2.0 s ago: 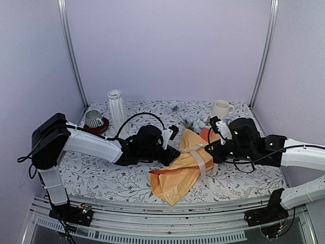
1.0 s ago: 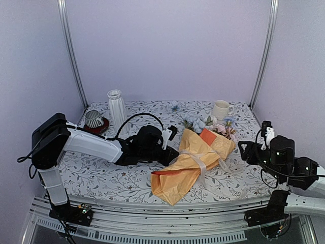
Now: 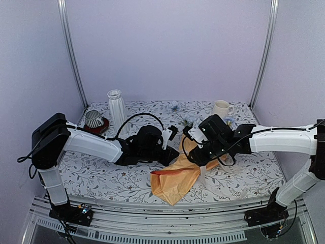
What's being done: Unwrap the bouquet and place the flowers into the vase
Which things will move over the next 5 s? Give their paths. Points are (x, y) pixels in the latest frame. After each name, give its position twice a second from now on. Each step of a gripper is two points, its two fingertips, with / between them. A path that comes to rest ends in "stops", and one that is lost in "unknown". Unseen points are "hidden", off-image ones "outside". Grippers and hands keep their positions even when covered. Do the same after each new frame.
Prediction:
white ribbon: (209, 170) (208, 169) (218, 168) (221, 168) (216, 172) (210, 175) (207, 173) (200, 176) (188, 182) (188, 182) (192, 185)
robot's left gripper: (176, 153)/(178, 154) (176, 153)/(178, 154) (176, 153)/(178, 154) (176, 153)/(178, 154) (175, 152)/(178, 154) (172, 145)/(179, 149) (165, 156)/(170, 159) (170, 172)/(174, 175) (178, 177)/(182, 180) stops
robot's right gripper: (189, 158)/(197, 151) (199, 148)/(200, 148) (245, 122)/(246, 122) (280, 124)/(280, 124) (277, 127)/(291, 142) (254, 129)/(272, 138) (218, 161)/(236, 161) (209, 195)/(227, 192) (209, 196)/(225, 192) (208, 194)/(221, 190) (209, 191)/(209, 191)

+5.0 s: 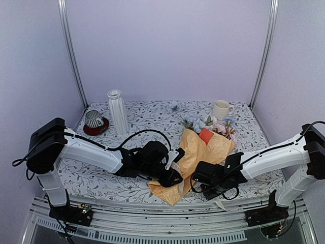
white ribbon: (192, 186) (189, 173) (189, 132) (175, 114) (167, 117) hidden hidden hidden hidden hidden hidden
robot's left gripper: (177, 177)/(182, 181) (177, 175)/(182, 178) (176, 169)/(182, 173) (171, 169)/(176, 174) (164, 166)/(170, 170) (158, 163)/(164, 167) (156, 159)/(163, 163) (163, 150)/(180, 164) (181, 154)/(198, 169) (186, 160)/(199, 175) (185, 161)/(187, 164)
robot's right gripper: (209, 191)/(209, 191) (196, 162)/(197, 162) (195, 114)/(195, 114) (178, 102)/(178, 102) (158, 78)/(159, 78) (143, 77)/(162, 74) (178, 97)/(198, 93) (208, 133)/(227, 131) (218, 142)/(237, 144) (220, 137)/(238, 139) (225, 131)/(242, 134)

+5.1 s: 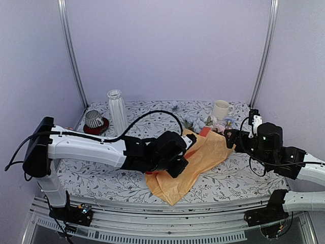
orange and tan wrapping paper: (188, 163) (182, 160) (178, 158) (177, 158) (177, 158) (177, 158) (177, 157) (177, 157) (177, 156) (177, 148) (177, 147)
robot's left gripper: (182, 160)/(182, 160) (160, 149)/(160, 149) (149, 149)/(149, 149) (141, 150)/(144, 150) (132, 143)/(141, 144) (146, 140)/(154, 142) (154, 150)/(161, 152) (150, 150)/(157, 151) (147, 149)/(154, 149) (145, 147)/(153, 147) (130, 150)/(143, 149)
robot's right gripper: (225, 131)/(242, 134) (220, 135)/(238, 137) (209, 150)/(227, 152) (219, 154)/(233, 161) (222, 153)/(234, 161) (220, 155)/(231, 162) (218, 156)/(228, 162) (218, 152)/(227, 159) (219, 146)/(228, 152) (218, 135)/(227, 142) (221, 133)/(233, 141)

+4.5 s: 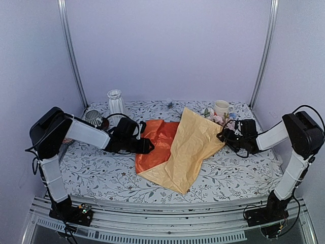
orange and tan wrapping paper: (177, 147) (177, 147) (177, 147) (177, 147) (177, 147) (177, 147) (177, 147) (177, 147) (178, 149) (180, 150) (182, 152)
robot's left gripper: (145, 147)/(153, 147) (130, 150)/(143, 149) (124, 158)/(134, 156) (137, 139)/(143, 139) (156, 136)/(166, 138) (164, 137)/(174, 139) (171, 140)/(178, 141) (169, 143)/(177, 144) (178, 152)/(178, 152) (196, 154)/(196, 154) (218, 169)/(218, 169)
robot's right gripper: (218, 135)/(227, 142) (221, 133)/(233, 141) (223, 131)/(235, 137) (221, 132)/(234, 138) (226, 132)/(240, 136) (230, 131)/(244, 135) (230, 130)/(244, 134) (230, 130)/(244, 134) (230, 130)/(244, 134) (237, 125)/(252, 130) (242, 127)/(258, 135)

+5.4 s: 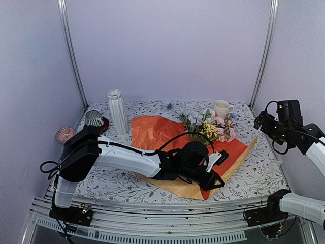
orange and tan wrapping paper: (187, 155) (191, 158) (194, 161) (193, 162) (193, 162) (193, 162) (193, 164) (192, 165) (192, 166) (191, 167) (189, 171)
robot's left gripper: (223, 184)/(224, 185) (225, 196)/(226, 197) (228, 199)/(231, 202) (230, 192)/(236, 197) (202, 156)/(210, 162) (182, 144)/(182, 144) (171, 139)/(171, 139) (155, 147)/(155, 147) (143, 147)/(143, 147) (128, 143)/(128, 143) (127, 141)/(127, 141)
robot's right gripper: (255, 120)/(272, 132) (260, 109)/(275, 120) (251, 119)/(266, 129) (250, 121)/(264, 131) (235, 126)/(247, 133) (236, 129)/(237, 130) (217, 155)/(217, 155) (217, 170)/(217, 170) (224, 170)/(224, 171) (222, 168)/(222, 168) (188, 178)/(189, 178)

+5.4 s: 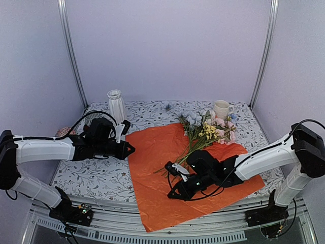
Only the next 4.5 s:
robot's left gripper: (134, 150)/(135, 150) (148, 156)/(149, 156) (168, 156)/(170, 157) (167, 155)/(169, 157) (161, 156)/(163, 158) (157, 154)/(160, 155) (156, 155)/(159, 156) (157, 155)/(159, 156) (158, 154)/(160, 155) (160, 153)/(162, 154)
robot's right gripper: (169, 196)/(169, 196) (190, 159)/(190, 159) (210, 141)/(212, 141) (201, 144)/(205, 146) (202, 146)/(206, 149) (203, 146)/(207, 149) (204, 145)/(207, 148) (210, 139)/(210, 140) (217, 136)/(218, 136) (216, 137)/(219, 141)

